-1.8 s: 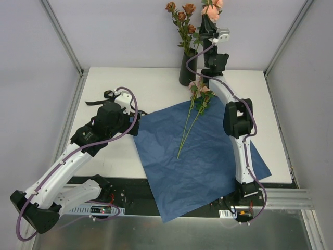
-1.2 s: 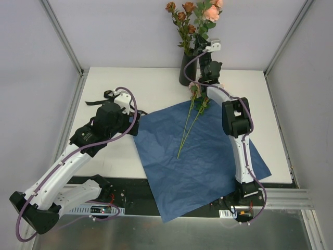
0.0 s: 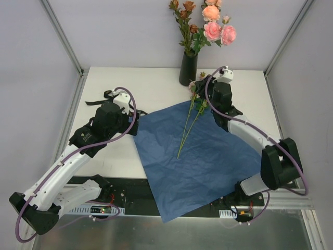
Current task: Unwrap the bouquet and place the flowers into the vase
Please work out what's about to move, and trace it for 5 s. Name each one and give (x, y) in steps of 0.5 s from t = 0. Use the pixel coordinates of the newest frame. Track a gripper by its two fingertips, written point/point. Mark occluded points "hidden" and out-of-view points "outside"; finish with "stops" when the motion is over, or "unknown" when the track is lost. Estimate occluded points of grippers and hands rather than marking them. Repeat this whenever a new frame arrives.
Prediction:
peach rose stem: (201, 108) (201, 108) (201, 108) (201, 108) (201, 108) (201, 108) (201, 108) (207, 104) (209, 81) (206, 49) (191, 32)
robot's right gripper: (197, 82)/(202, 83) (199, 107)/(202, 112) (197, 114)/(200, 118) (199, 116)/(202, 120) (196, 113)/(199, 117) (196, 112)/(198, 115) (197, 113)/(198, 114) (203, 109)/(203, 110) (209, 102)/(210, 102) (202, 74)/(203, 74) (186, 43)/(187, 43)

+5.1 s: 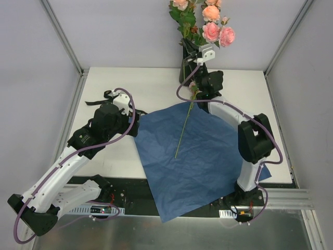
peach rose stem: (186, 29) (195, 13) (194, 15) (194, 22) (195, 29) (196, 36) (186, 38) (180, 38) (177, 36) (177, 36) (177, 33)
robot's right gripper: (184, 38)/(185, 37) (194, 11)/(196, 10) (192, 16)/(193, 15) (192, 24)/(195, 23) (184, 34)/(195, 32) (188, 42)/(198, 43) (187, 55)/(198, 57) (186, 60)/(196, 62) (181, 59)/(191, 58) (169, 47)/(178, 45) (174, 37)/(183, 37)

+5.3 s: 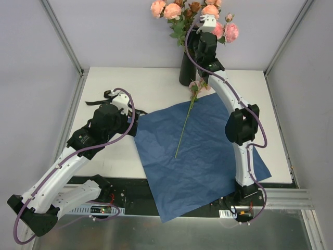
pale pink rose stem: (191, 107) (191, 107) (191, 107) (191, 107) (191, 107) (191, 107) (194, 106) (197, 103) (203, 94) (210, 81) (201, 50)
robot's right gripper: (187, 32)/(196, 32) (180, 42)/(189, 42) (169, 75)/(177, 76) (181, 101)/(187, 103) (188, 107)/(193, 110) (188, 111)/(193, 114) (189, 113)/(191, 114) (193, 109)/(194, 110) (196, 102)/(197, 103) (201, 92)/(202, 93) (191, 72)/(192, 72)

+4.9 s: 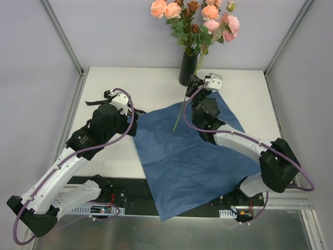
pale pink rose stem: (204, 53) (185, 26) (192, 12) (190, 17) (189, 22) (187, 28) stops
blue wrapping paper: (195, 153) (195, 153) (195, 153) (195, 153) (195, 153) (195, 153) (195, 153) (195, 152) (195, 150) (194, 147) (194, 145)
robot's right gripper: (193, 75)/(194, 75) (183, 43)/(184, 43) (191, 12)/(192, 12) (193, 10)/(195, 10) (192, 24)/(193, 24) (184, 39)/(189, 39) (187, 55)/(194, 56) (189, 102)/(192, 104) (199, 129)/(201, 132) (198, 124)/(201, 127) (200, 118)/(205, 122)

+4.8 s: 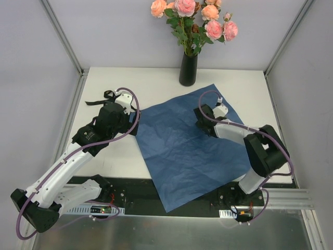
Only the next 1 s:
robot's right gripper: (200, 123)/(203, 125) (196, 112)/(211, 120) (200, 114)/(216, 121)

